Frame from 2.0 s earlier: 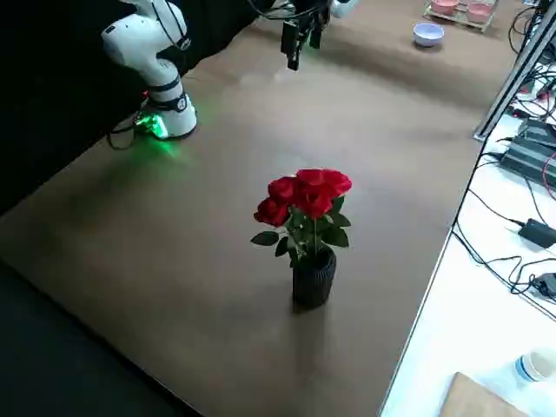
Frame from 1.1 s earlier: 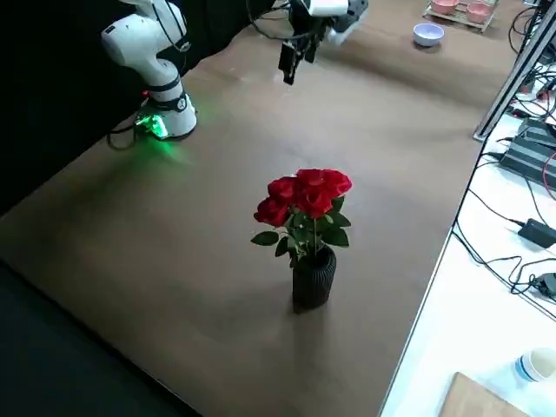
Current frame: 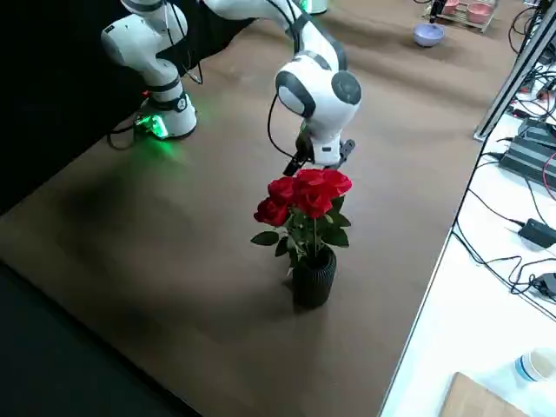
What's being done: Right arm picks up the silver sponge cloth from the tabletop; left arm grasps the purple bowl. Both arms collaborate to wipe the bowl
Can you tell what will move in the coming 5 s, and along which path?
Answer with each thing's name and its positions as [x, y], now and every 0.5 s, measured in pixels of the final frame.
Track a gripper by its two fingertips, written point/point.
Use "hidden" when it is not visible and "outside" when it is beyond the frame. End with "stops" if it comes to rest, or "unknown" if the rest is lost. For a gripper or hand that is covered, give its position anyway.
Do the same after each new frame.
purple bowl: [428, 34] [428, 34] [426, 35] [412, 43] [398, 50] [385, 60] [375, 74] [365, 88] [361, 92] stops
silver sponge cloth: hidden hidden hidden hidden hidden [346, 141] [352, 119] [358, 96] [362, 90] stops
left gripper: [288, 186]/[308, 168] [295, 196]/[306, 184] [302, 202]/[307, 197] [316, 184]/[321, 179] [330, 166]/[335, 161] [342, 147]/[347, 141] [351, 123]/[355, 118] [359, 100]/[363, 95] [361, 94]/[365, 90] [359, 96]/[363, 92] [356, 96]/[360, 92]
right gripper: [432, 23]/[439, 13] [430, 27]/[435, 20] [426, 31]/[429, 28] [413, 38]/[415, 35] [399, 46]/[402, 42] [387, 55]/[390, 51] [378, 68]/[381, 65] [370, 82]/[372, 78] [366, 86]/[369, 83] stops

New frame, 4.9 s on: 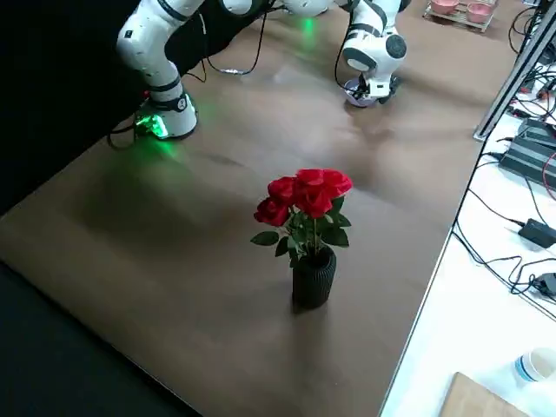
purple bowl: [361, 92] [359, 94] [360, 94] [362, 94] [362, 93] [363, 93] [363, 93] hidden [426, 42] [423, 38] [422, 36]
silver sponge cloth: [361, 91] [357, 90] [357, 91] [357, 91] [357, 92] [357, 92] [353, 109] [335, 149] [313, 176] hidden hidden
left gripper: [357, 96]/[361, 92] [351, 96]/[354, 91] [351, 96]/[355, 91] [352, 97]/[356, 92] [353, 98]/[357, 92] [354, 99]/[357, 93] [350, 116]/[353, 110] [332, 155]/[336, 149] [308, 186]/[314, 178] [301, 198]/[314, 183] [309, 181]/[326, 160]
right gripper: [367, 86]/[369, 83] [365, 87]/[368, 83] [366, 87]/[368, 83] [367, 87]/[369, 83] [367, 86]/[370, 83] [368, 86]/[371, 83] [377, 76]/[380, 73] [404, 53]/[406, 49] [429, 37]/[432, 33] [425, 35]/[429, 29] [433, 21]/[441, 13]

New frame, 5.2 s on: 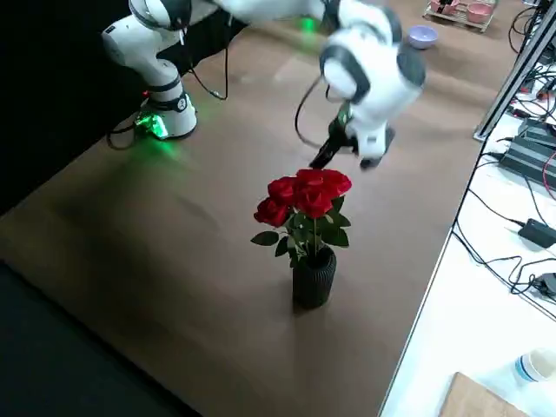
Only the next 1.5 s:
left gripper: [314, 168]/[334, 144] [323, 88]/[342, 65] [316, 74]/[335, 52] [310, 69]/[329, 47]

